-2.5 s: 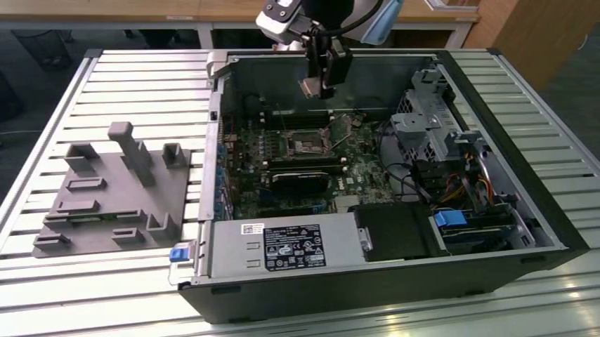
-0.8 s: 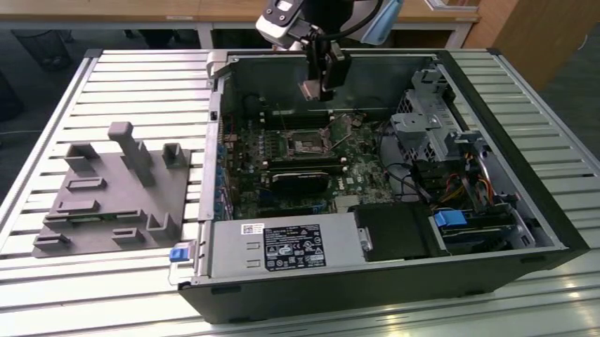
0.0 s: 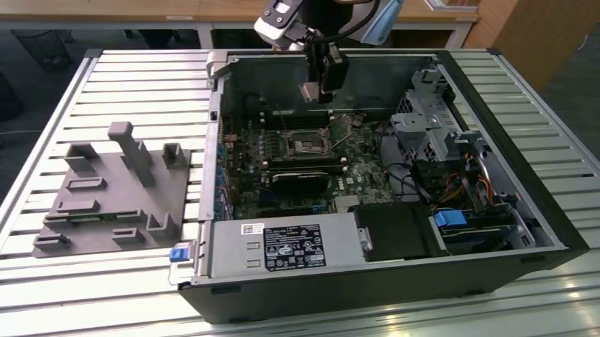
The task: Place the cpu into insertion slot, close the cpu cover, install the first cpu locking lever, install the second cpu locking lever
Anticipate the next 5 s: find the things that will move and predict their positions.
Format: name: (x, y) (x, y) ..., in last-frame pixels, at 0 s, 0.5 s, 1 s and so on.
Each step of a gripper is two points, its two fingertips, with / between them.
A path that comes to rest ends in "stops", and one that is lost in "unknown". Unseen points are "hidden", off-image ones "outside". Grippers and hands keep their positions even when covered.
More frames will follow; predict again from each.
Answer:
silver CPU chip: (313, 91) (313, 94) (313, 97) (313, 100) (313, 102) (313, 104) (313, 106) (313, 108) (312, 110) (312, 112) (311, 115)
gripper: (324, 113)/(315, 95) (323, 116)/(316, 97) (322, 118)/(316, 100) (322, 122)/(315, 104) (321, 124)/(315, 106) (321, 125)/(315, 107) (321, 127)/(315, 108) (321, 129)/(315, 111) (320, 130)/(315, 112) stops

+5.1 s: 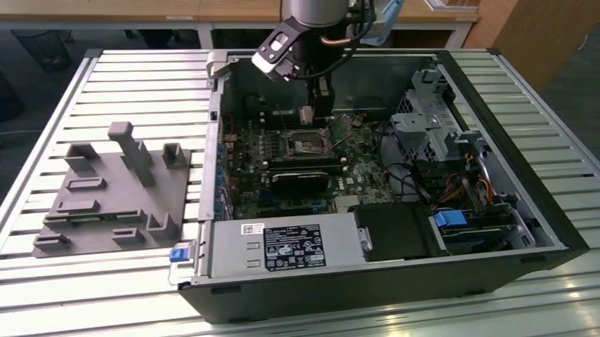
silver CPU chip: (310, 115) (310, 118) (309, 121) (309, 124) (309, 126) (308, 129) (307, 131) (307, 133) (307, 134) stops
gripper: (319, 135)/(315, 117) (318, 137)/(314, 119) (317, 140)/(313, 122) (317, 143)/(312, 125) (316, 145)/(312, 128) (315, 147)/(311, 130) (315, 149)/(311, 132) (314, 151)/(310, 134) (314, 152)/(310, 135) stops

